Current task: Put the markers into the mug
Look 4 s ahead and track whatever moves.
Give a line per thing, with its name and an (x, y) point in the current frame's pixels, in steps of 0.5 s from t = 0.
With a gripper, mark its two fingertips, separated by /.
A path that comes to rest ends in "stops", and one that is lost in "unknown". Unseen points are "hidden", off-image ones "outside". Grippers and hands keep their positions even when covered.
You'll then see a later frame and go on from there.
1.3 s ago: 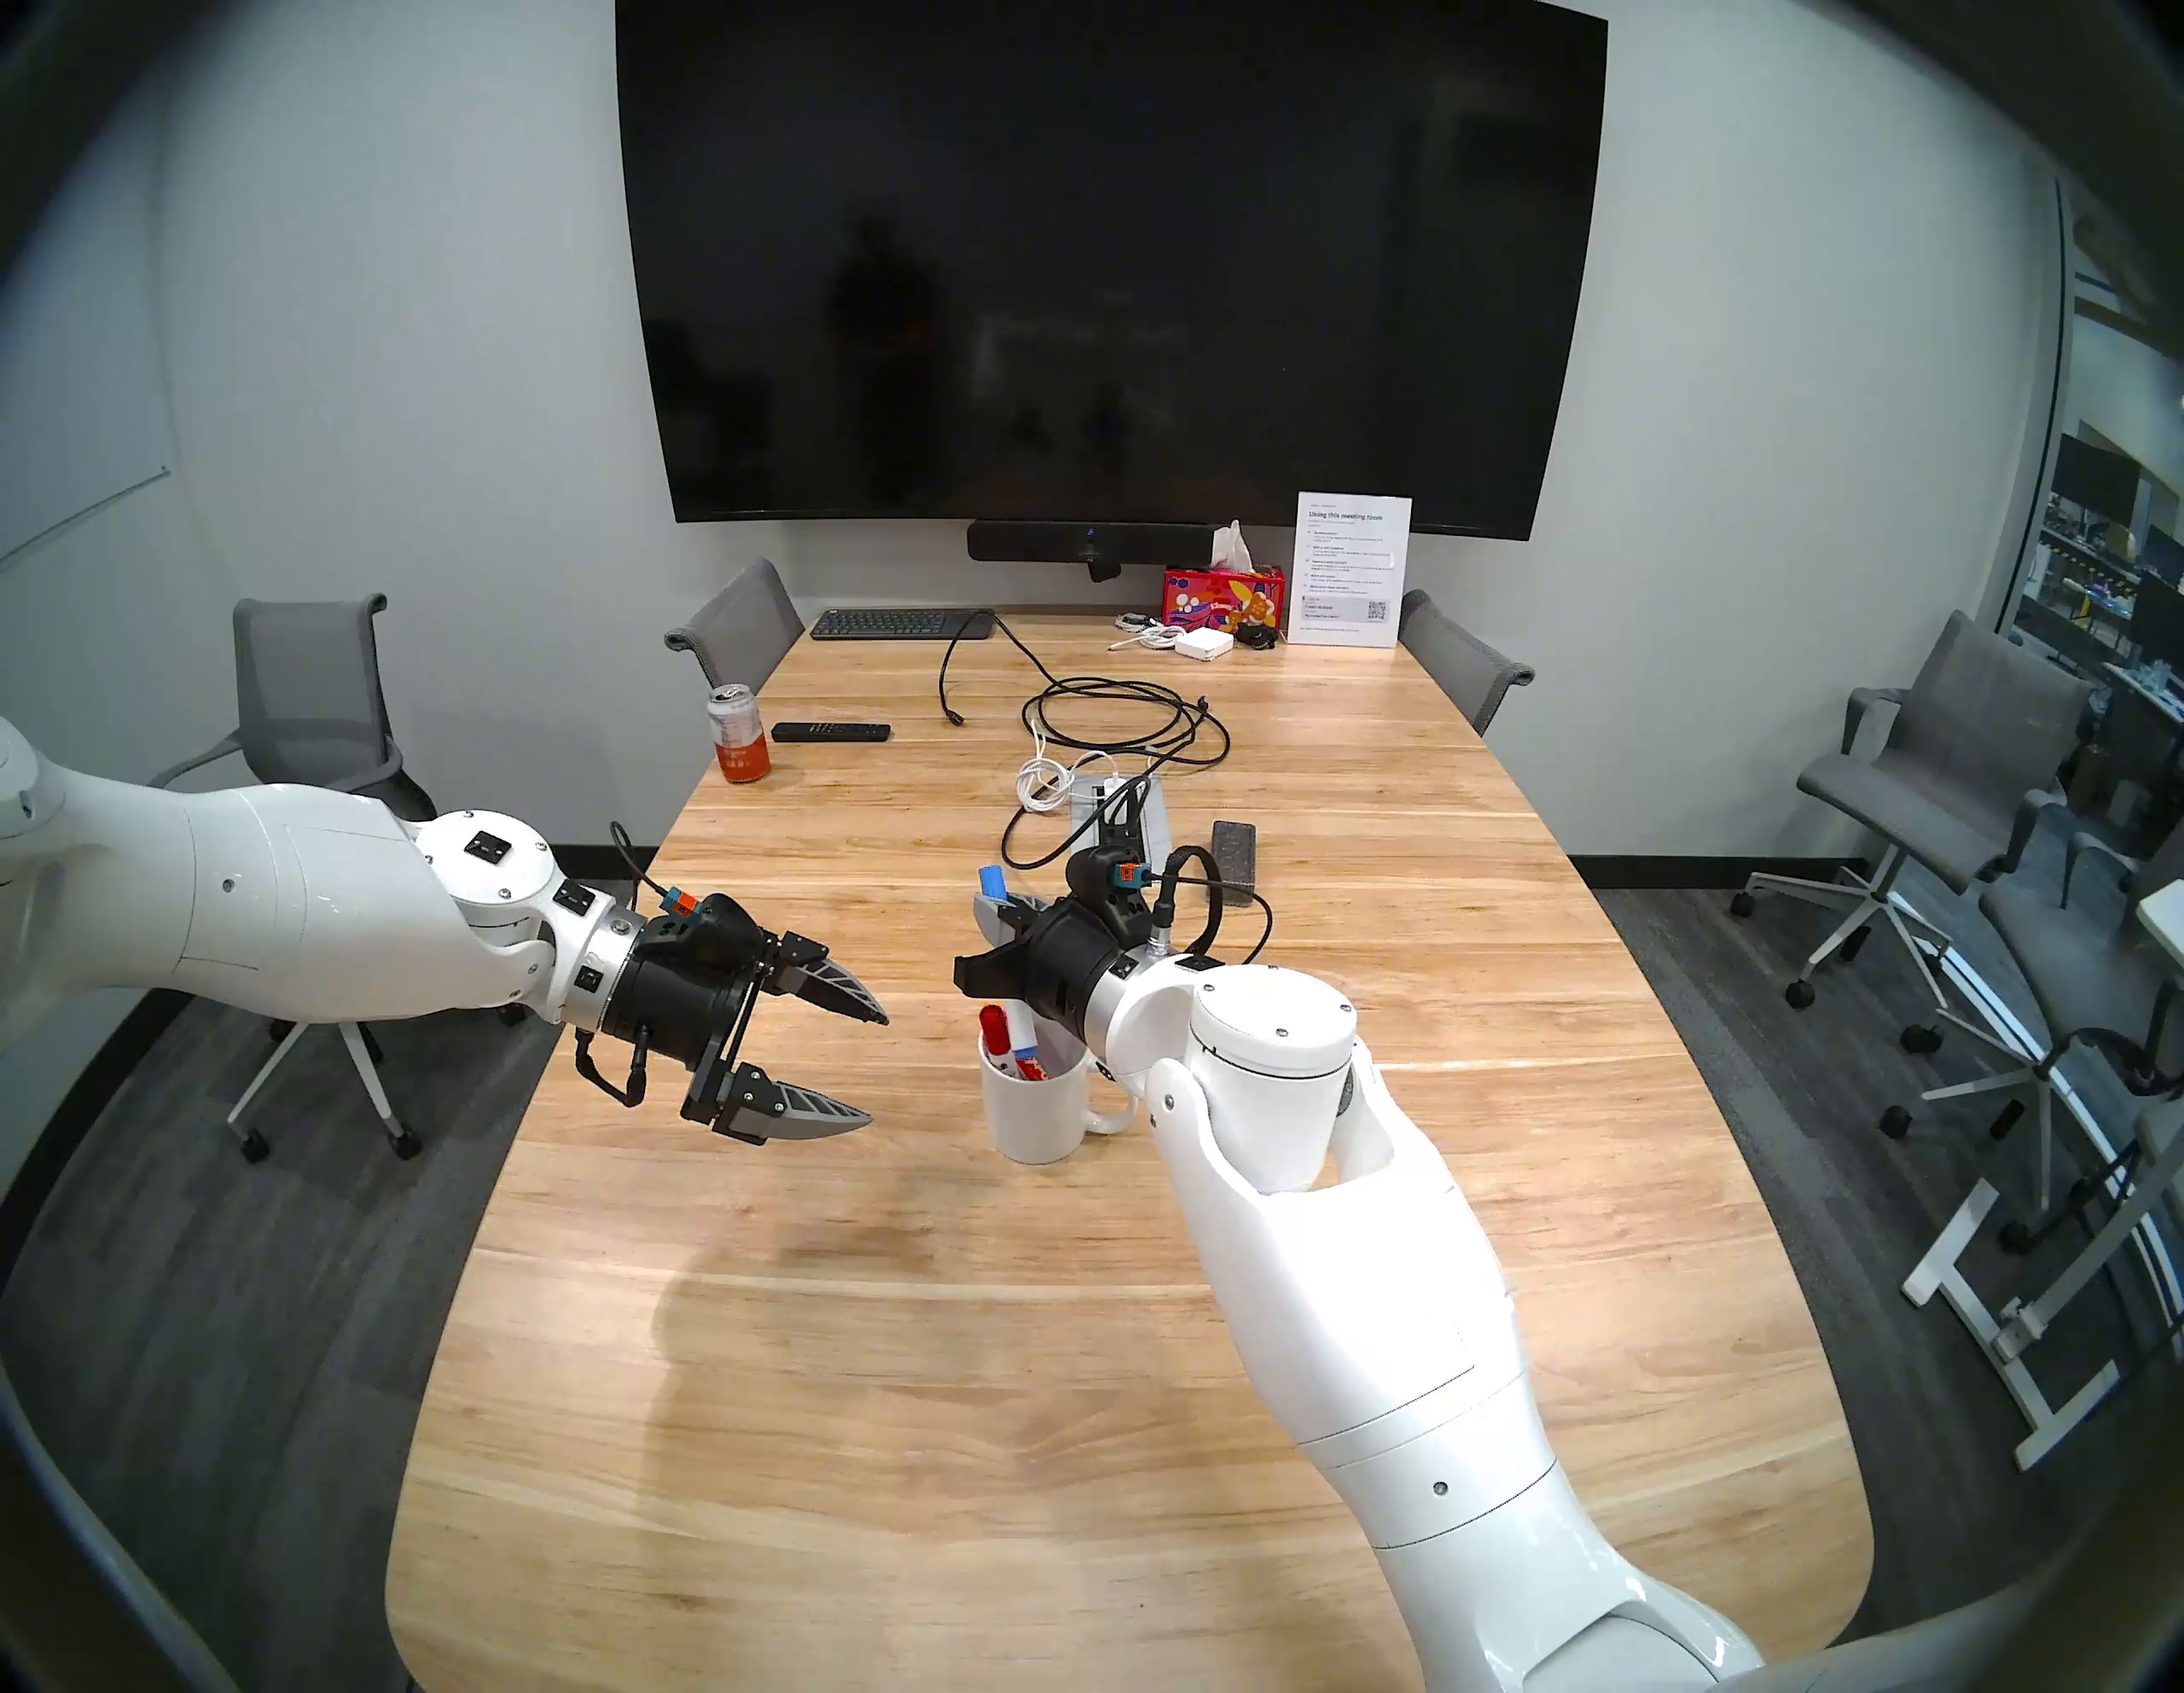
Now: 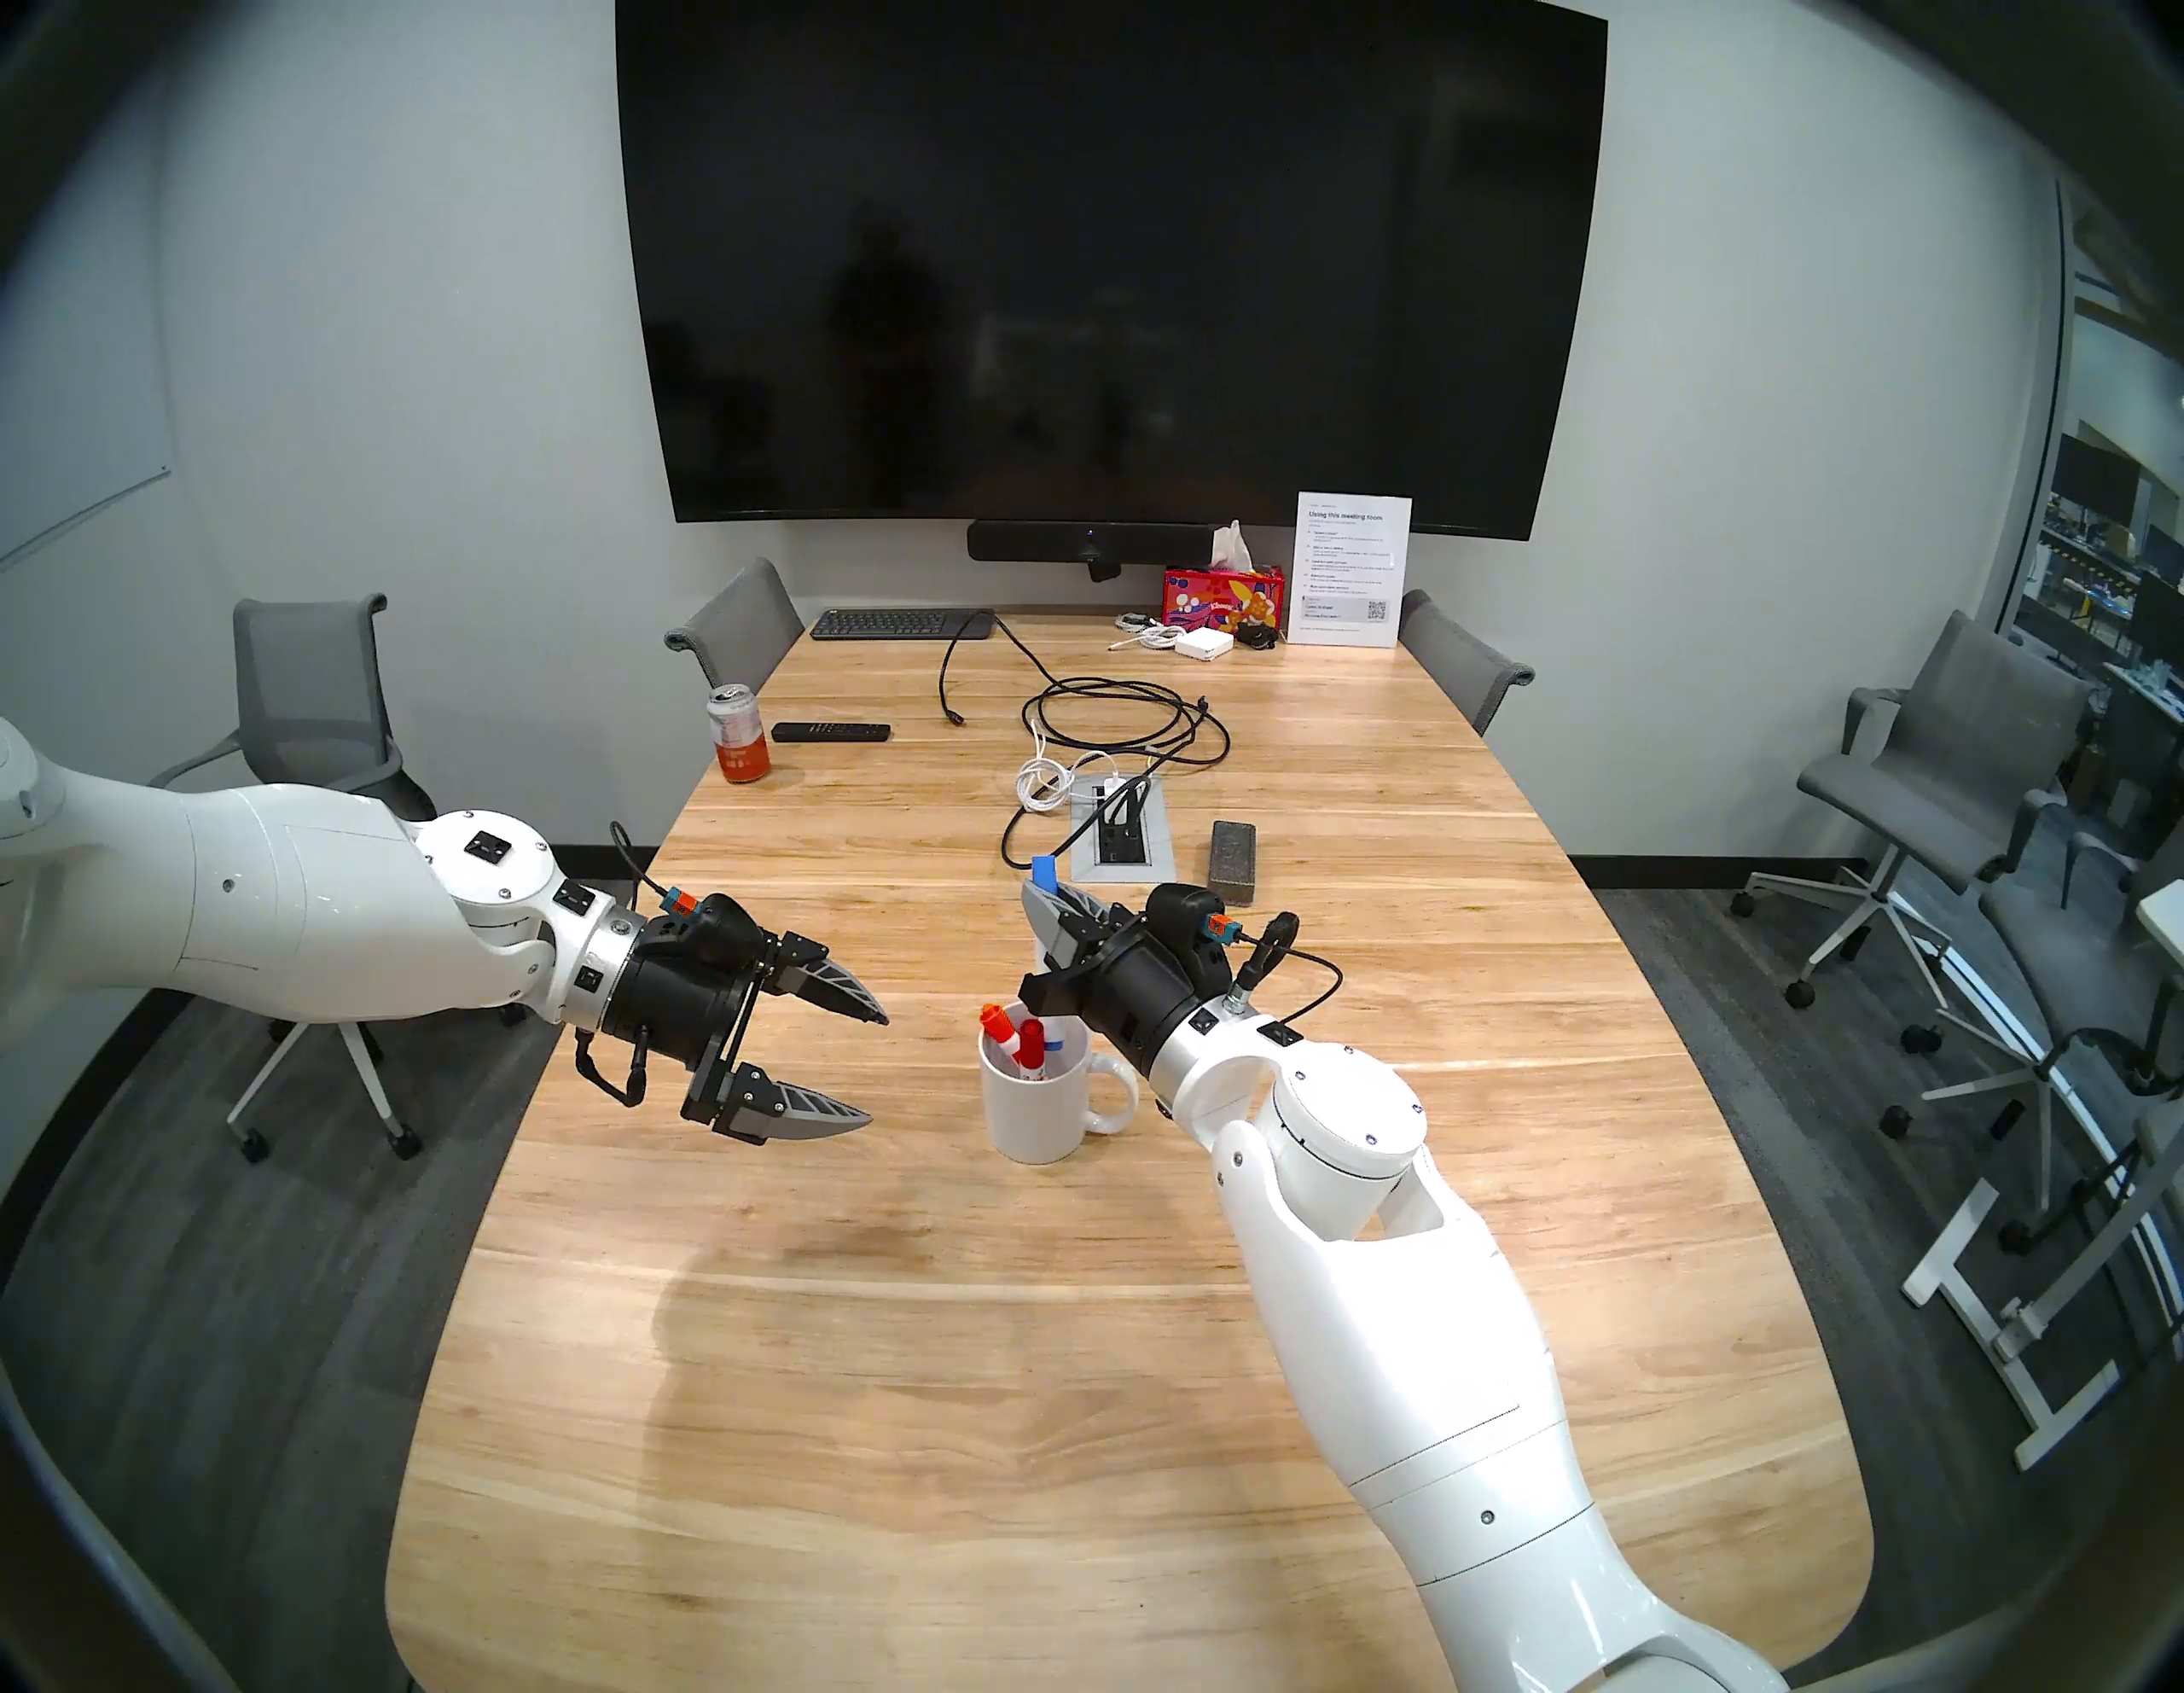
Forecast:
blue-capped marker: (1048, 956) (1039, 968) (1037, 1003) (1043, 1046) stops
robot's right gripper: (1034, 885)/(1025, 886) (1019, 899)/(1010, 901) (1029, 906)/(994, 913) (1066, 929)/(983, 950) (1107, 988)/(1030, 1041) (1183, 1045)/(1115, 1114) (1220, 1067)/(1163, 1152) (1260, 1058)/(1212, 1153) (1285, 1071)/(1248, 1173)

